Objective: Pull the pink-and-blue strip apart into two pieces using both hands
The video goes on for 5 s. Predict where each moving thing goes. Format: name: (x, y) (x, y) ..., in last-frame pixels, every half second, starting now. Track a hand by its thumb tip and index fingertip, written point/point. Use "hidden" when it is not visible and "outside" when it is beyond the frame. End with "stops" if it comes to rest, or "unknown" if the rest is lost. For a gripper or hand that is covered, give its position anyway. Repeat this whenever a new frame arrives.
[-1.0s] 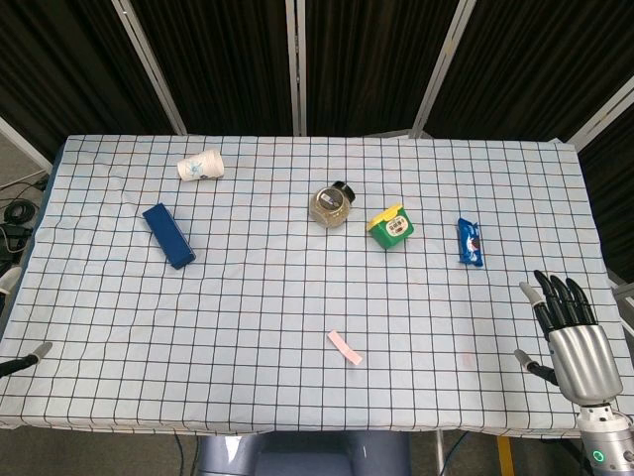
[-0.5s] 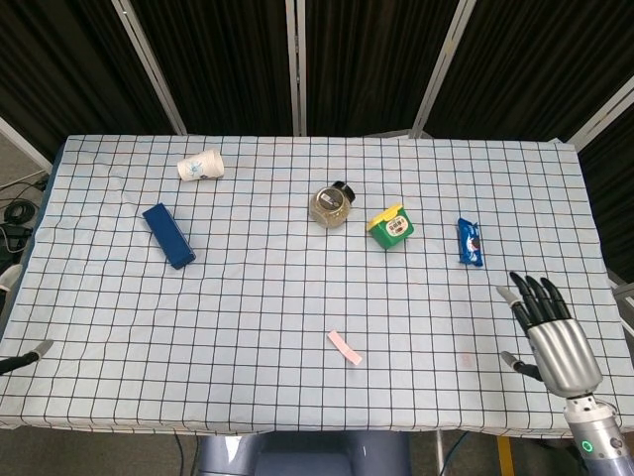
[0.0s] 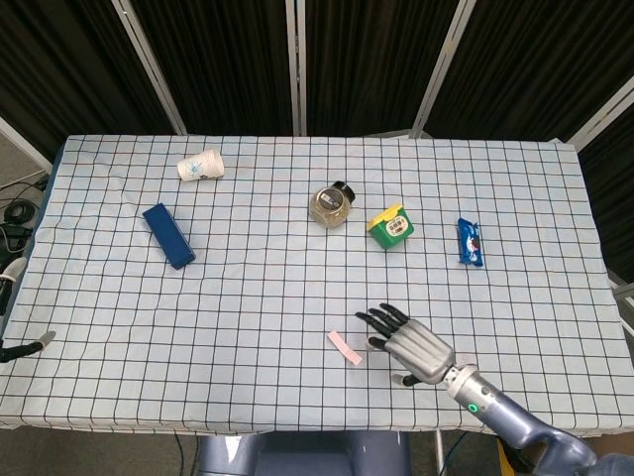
pink-and-blue paper strip: (345, 347) (345, 347) (345, 347) (344, 347) (345, 349) (327, 330) (309, 306) (293, 293) (288, 297) stops
thin pink paper slip: (345, 347) (345, 347) (345, 347) (344, 347) (345, 349) (327, 330) (309, 306) (293, 293) (288, 296) stops
left robot hand: (54, 332)/(27, 259) (54, 332)/(27, 259) (57, 333)/(30, 259) (58, 333)/(31, 260) (61, 334)/(36, 260) (99, 327)/(84, 253) (179, 314)/(178, 249) (234, 306)/(238, 261) (255, 306)/(259, 266) (261, 312)/(268, 273) (270, 312)/(273, 279)
right robot hand: (392, 377)/(369, 348) (354, 368)/(337, 352) (356, 360)/(345, 354) (356, 358)/(350, 352) (352, 351)/(346, 350) (335, 325)/(328, 324) (316, 299)/(312, 297) (302, 287)/(300, 285) (296, 289)/(294, 286) (294, 287)/(292, 285) (290, 288)/(288, 286)

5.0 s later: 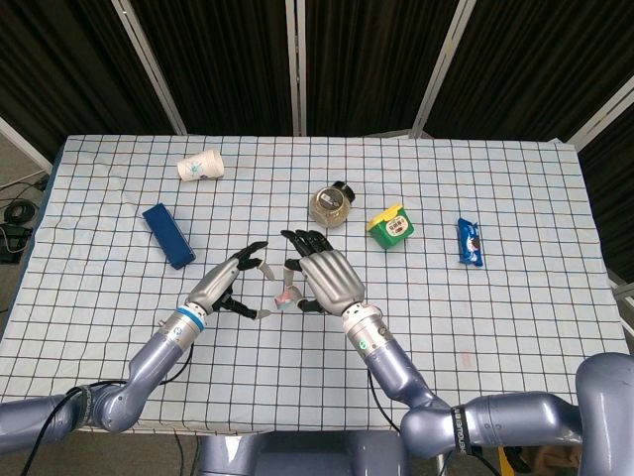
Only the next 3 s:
pink-and-blue paper strip: (284, 299) (282, 298) (281, 299) (282, 297) (274, 293) (252, 289) (233, 309)
thin pink paper slip: (284, 297) (283, 297) (286, 299) (292, 299) (307, 289) (335, 275) (361, 297)
left robot hand: (270, 312)/(273, 280) (281, 313)/(281, 285) (278, 304)/(280, 291) (275, 301)/(275, 286) (264, 298)/(263, 283) (242, 293)/(238, 279) (210, 289)/(205, 242)
right robot hand: (289, 289)/(287, 287) (288, 291)/(286, 289) (288, 291)/(286, 289) (292, 288)/(290, 286) (308, 278)/(306, 276) (338, 266)/(336, 263) (380, 279)/(368, 235)

